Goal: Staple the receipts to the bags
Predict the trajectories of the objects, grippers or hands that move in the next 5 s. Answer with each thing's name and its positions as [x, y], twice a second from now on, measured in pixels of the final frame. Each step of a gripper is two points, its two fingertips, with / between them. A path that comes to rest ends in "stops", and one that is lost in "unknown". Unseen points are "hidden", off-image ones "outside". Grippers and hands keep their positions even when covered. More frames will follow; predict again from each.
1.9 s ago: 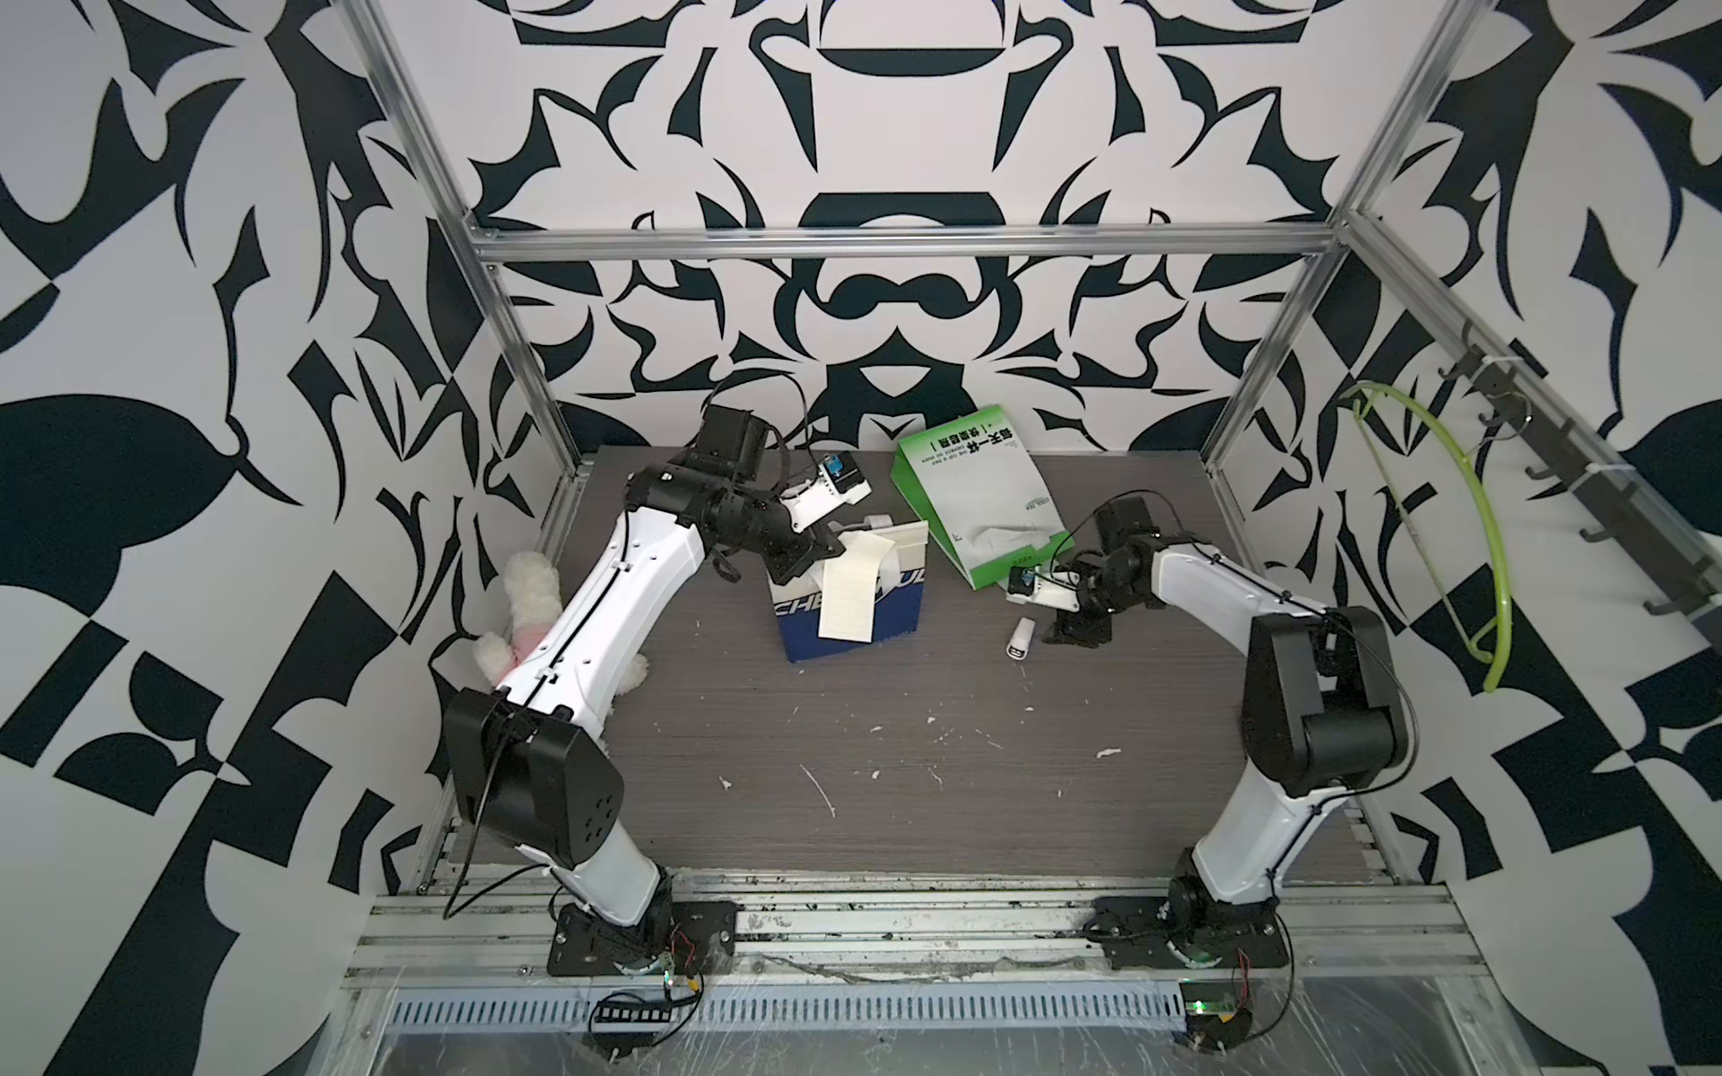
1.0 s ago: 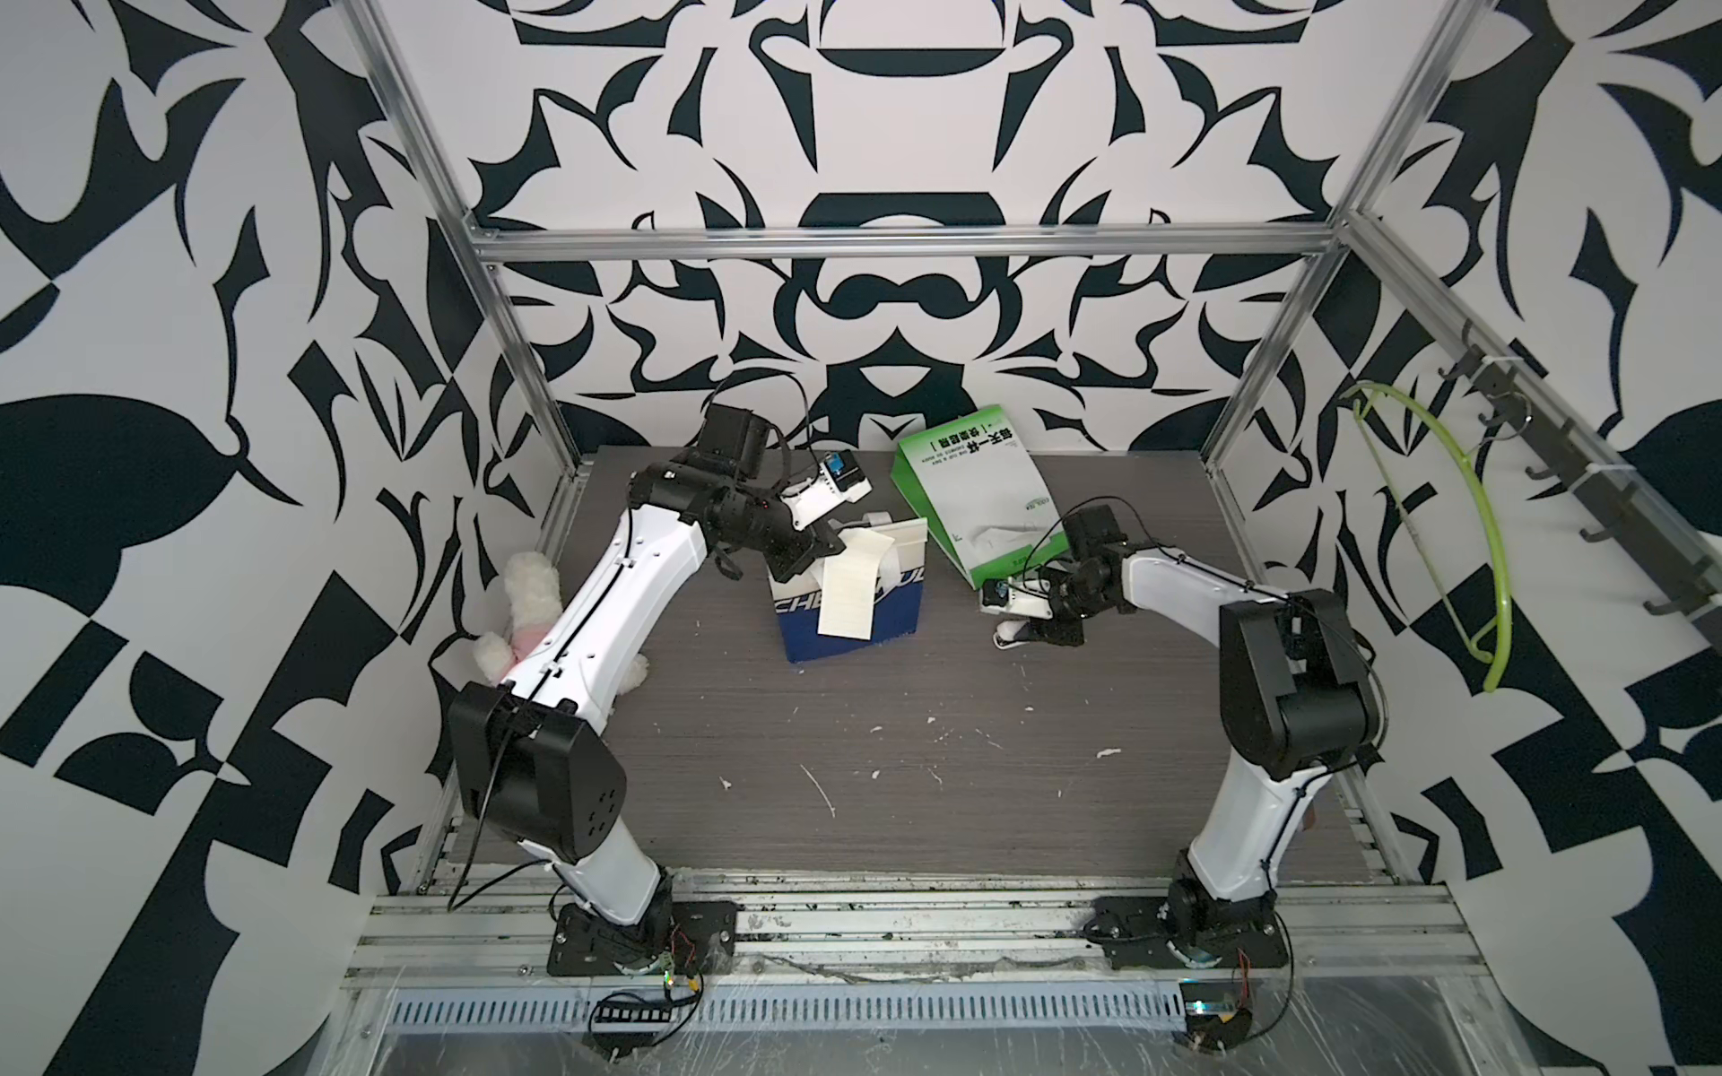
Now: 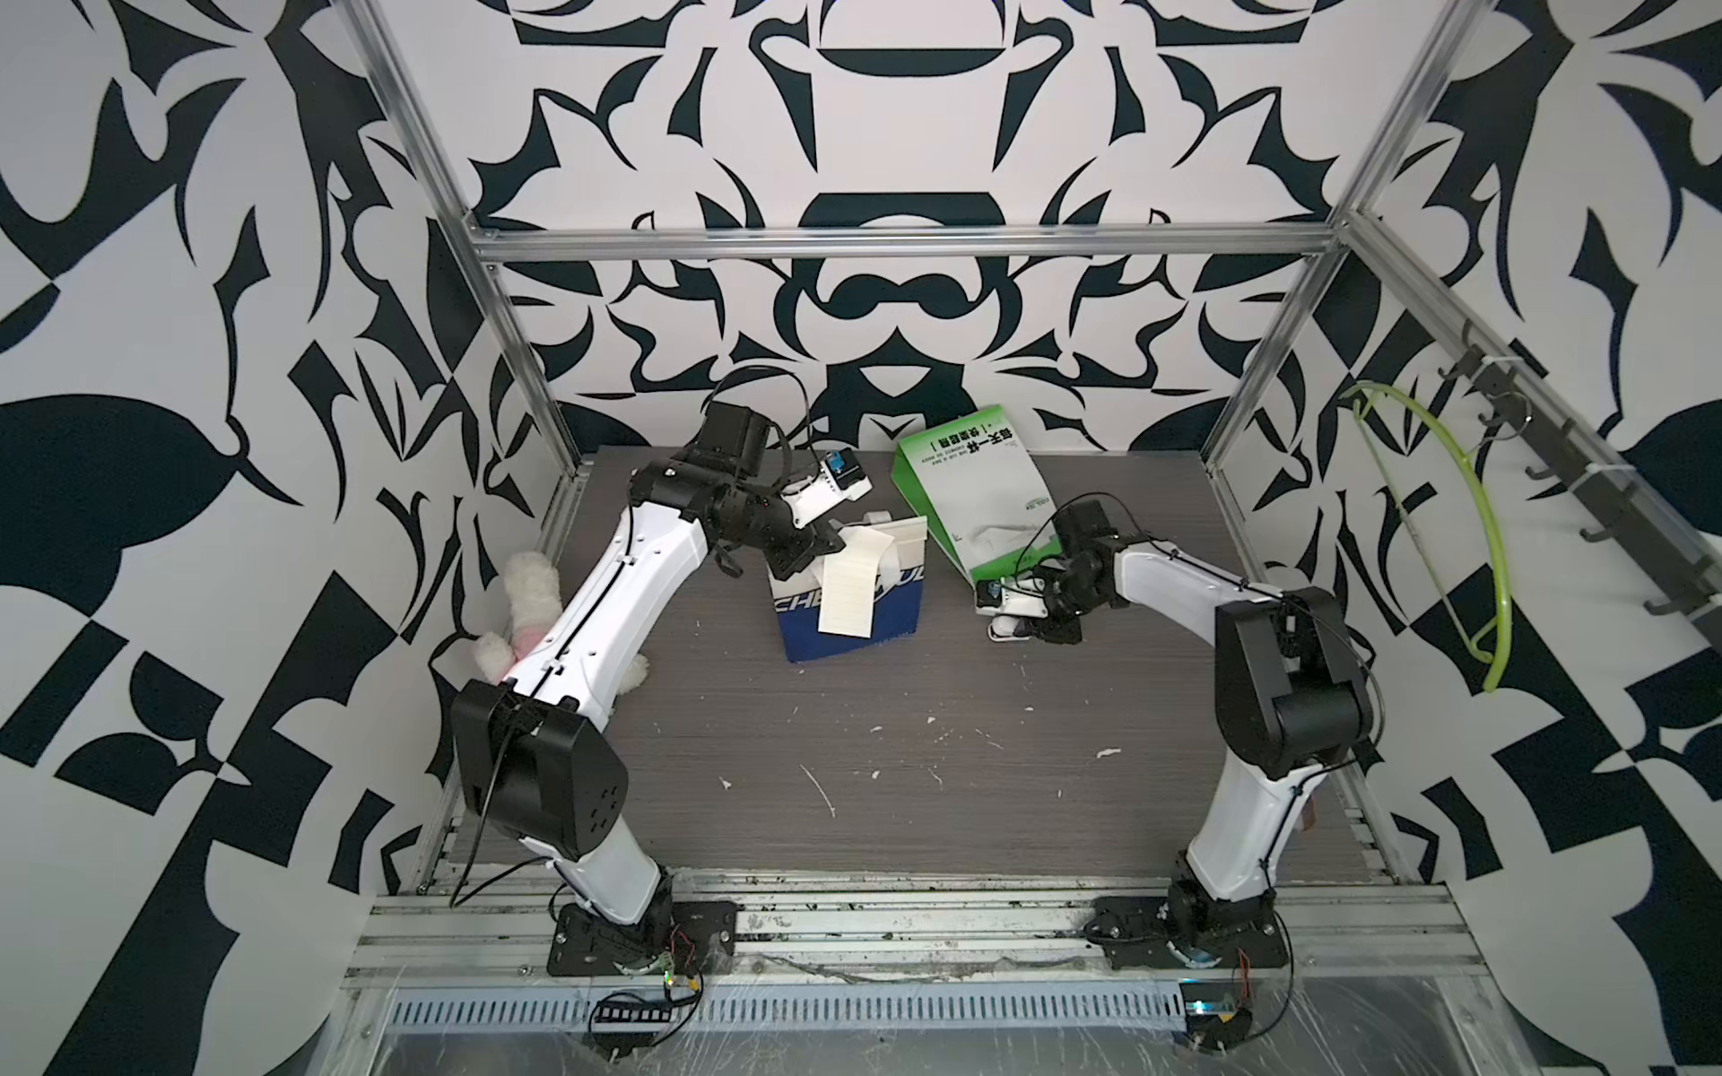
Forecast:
small white stapler: [1014, 627] [1023, 578] [942, 555] [910, 549] hidden hidden hidden hidden [880, 533] stops
robot's right gripper: [1016, 627]/[1015, 616] [1018, 535]/[1021, 521] [952, 522]/[947, 512] [941, 506]/[934, 499] [914, 524]/[906, 518] [910, 534]/[901, 528] [904, 540]/[895, 533] [909, 550]/[880, 532] [920, 562]/[897, 510] [949, 539]/[963, 457] [911, 570]/[915, 504]

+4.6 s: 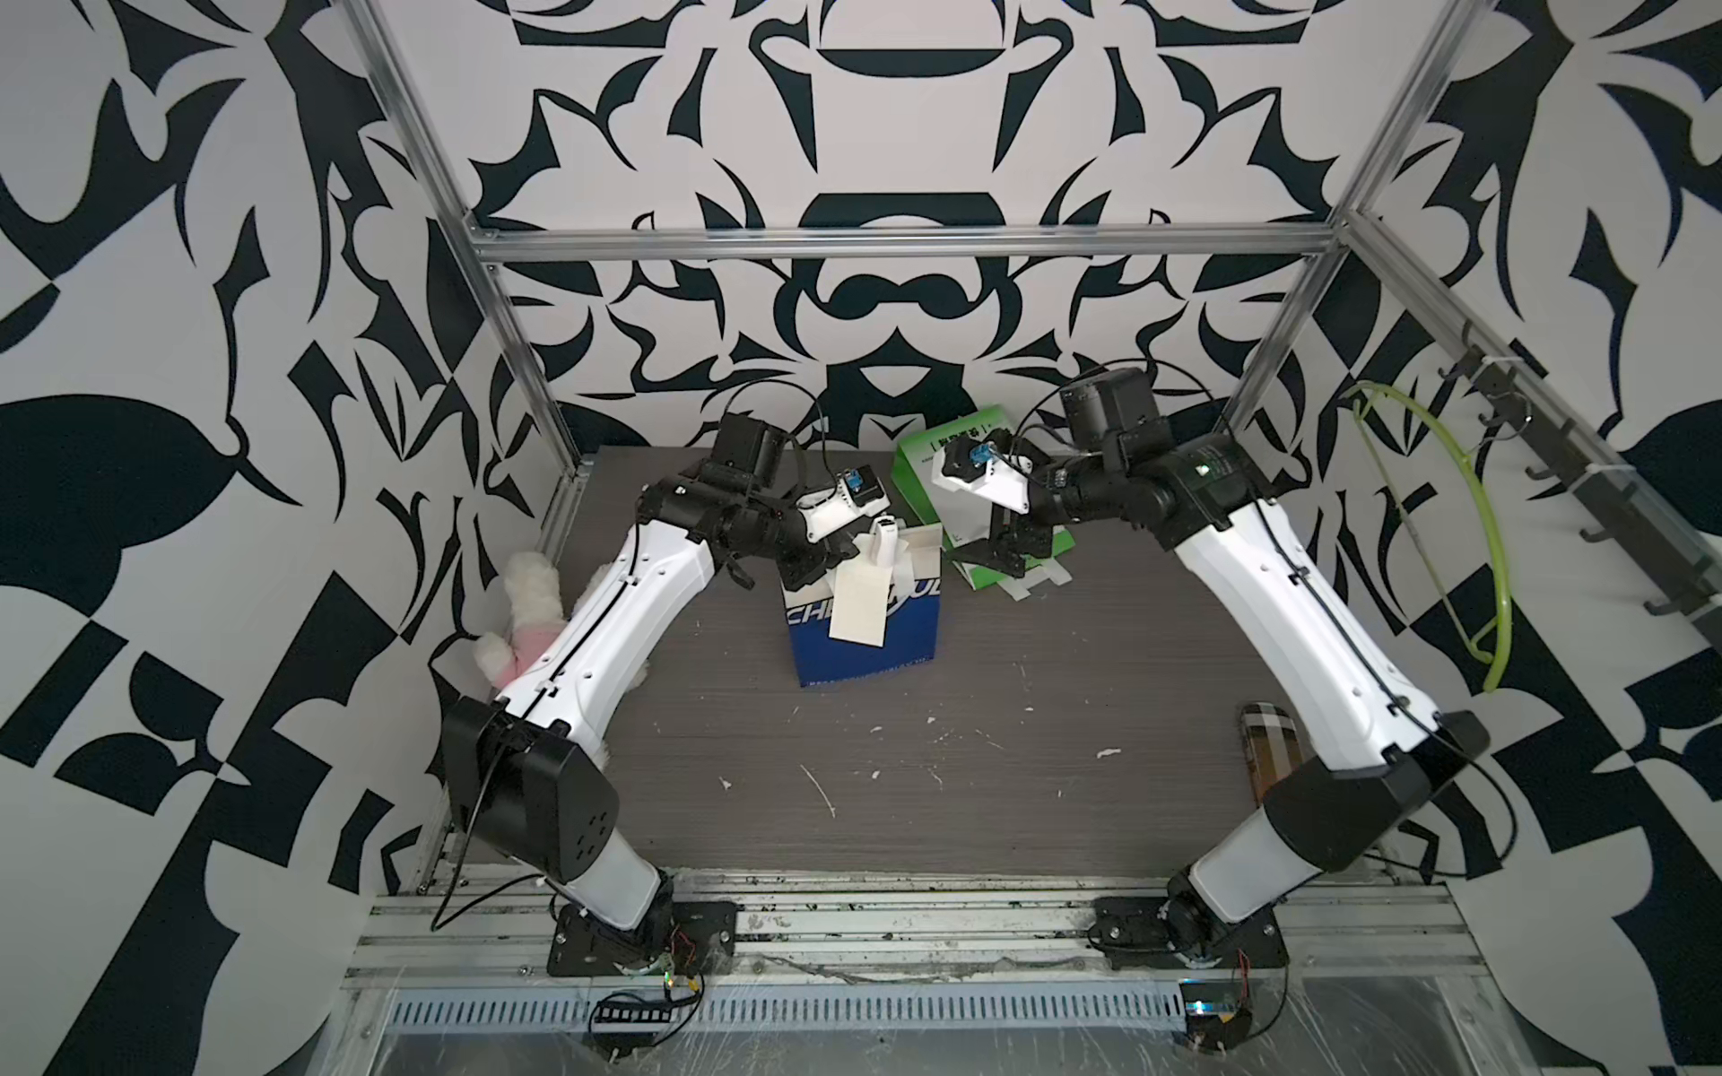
blue and white bag: [864, 605] [870, 600] [877, 594] [875, 592] [878, 590] [888, 592] [888, 578] [887, 565] [882, 553] stops
cream paper receipt: [861, 594] [865, 593] [869, 592] [869, 594] [873, 593] [885, 586] [885, 577] [885, 567] [884, 550] [892, 536] [899, 538]
small white stapler: [888, 541] [892, 539] [896, 538] [896, 538] [900, 534] [904, 527] [921, 541] [934, 551] hidden hidden hidden
robot's left gripper: [854, 551]/[855, 552] [865, 552]/[865, 554] [868, 546]/[869, 548] [868, 547]/[869, 549] [872, 544]/[872, 546] [879, 543]/[879, 544] [873, 545]/[873, 547] [873, 524]/[874, 526] [871, 506]/[872, 507] [872, 495]/[873, 496] [880, 496]/[881, 497]
robot's right gripper: [939, 548]/[950, 470] [908, 565]/[912, 499] [892, 563]/[896, 505] [888, 559]/[891, 502] [887, 556]/[887, 506] [893, 546]/[893, 521] [897, 557]/[898, 540] [942, 550]/[955, 510] [994, 512]/[1016, 494] [947, 478]/[974, 475] [896, 470]/[927, 468]

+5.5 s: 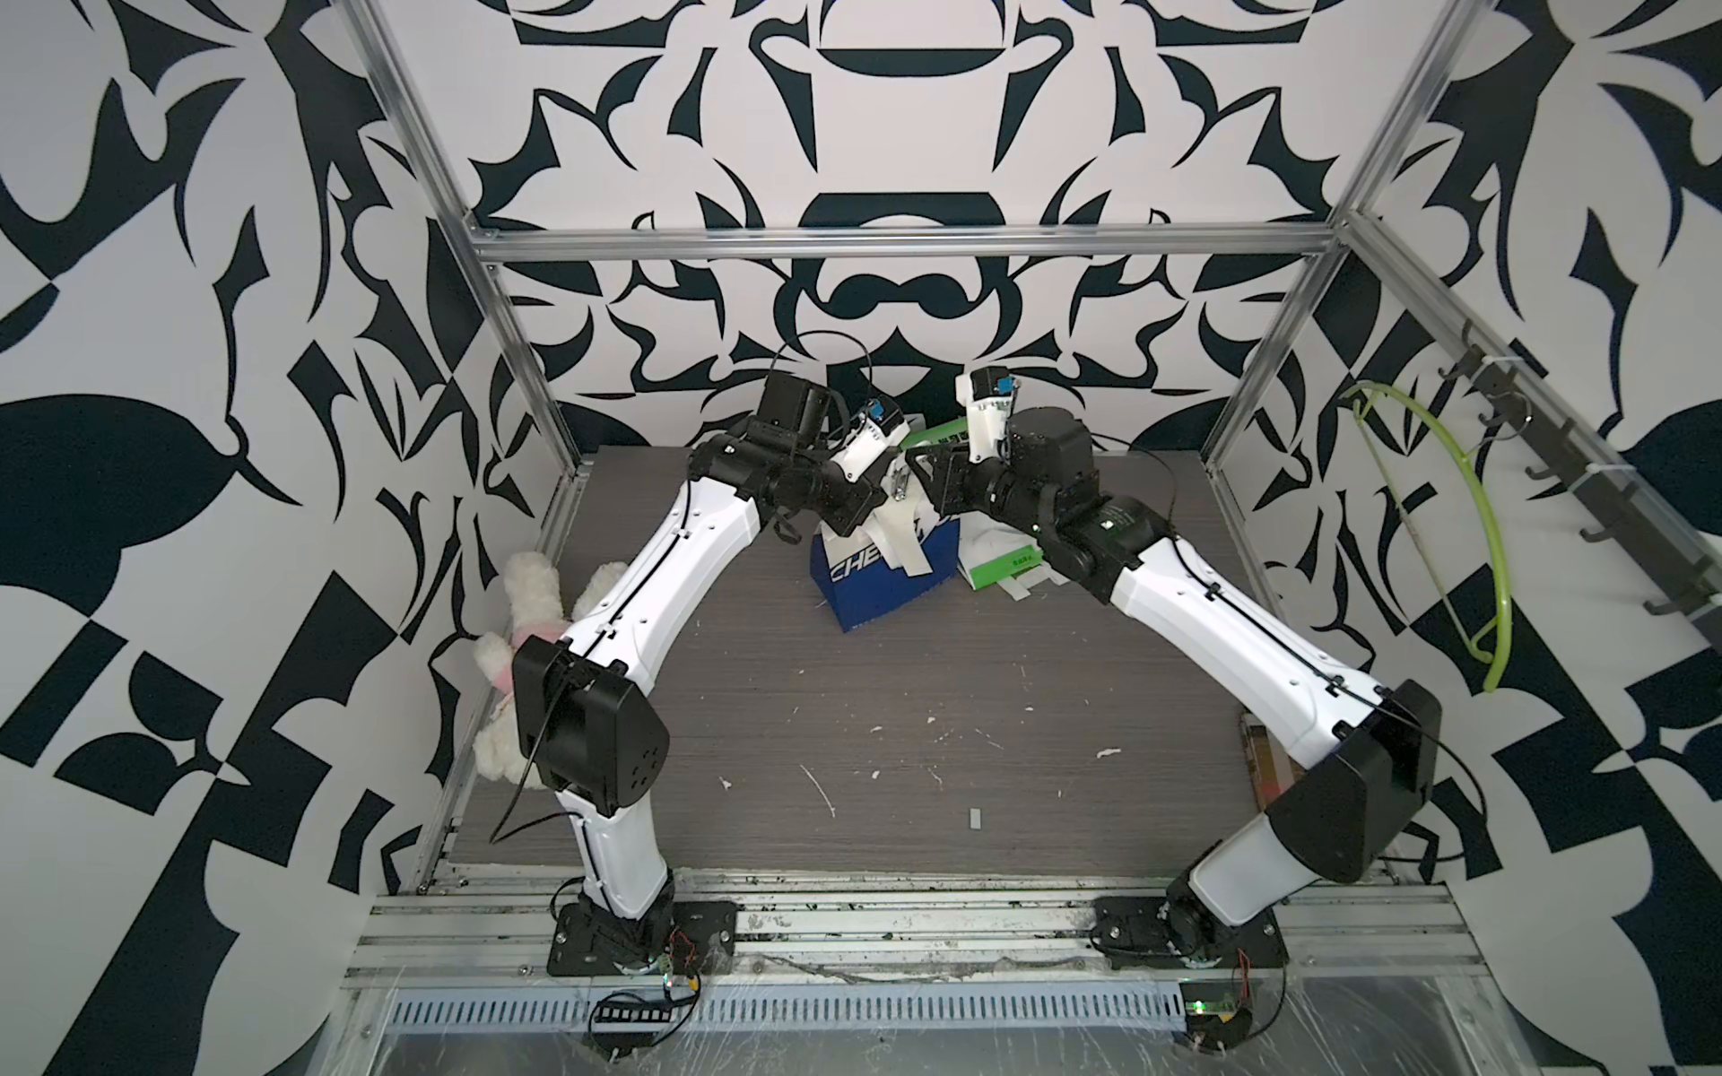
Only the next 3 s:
small white stapler: hidden hidden [1057, 503] [1060, 568] [1068, 586] [1076, 603] [1079, 611]
robot's left gripper: [883, 497]/[884, 498] [880, 494]/[882, 495] [858, 477]/[879, 496] [812, 454]/[846, 481] [696, 524]/[762, 540] [609, 608]/[681, 599] [623, 625]/[689, 614]
robot's right gripper: [909, 450]/[924, 449] [960, 426]/[978, 425] [1068, 468]/[1084, 471] [1070, 538]/[1084, 542] [1053, 569]/[1098, 586] [1098, 594]/[1162, 597] [1100, 616]/[1162, 620]

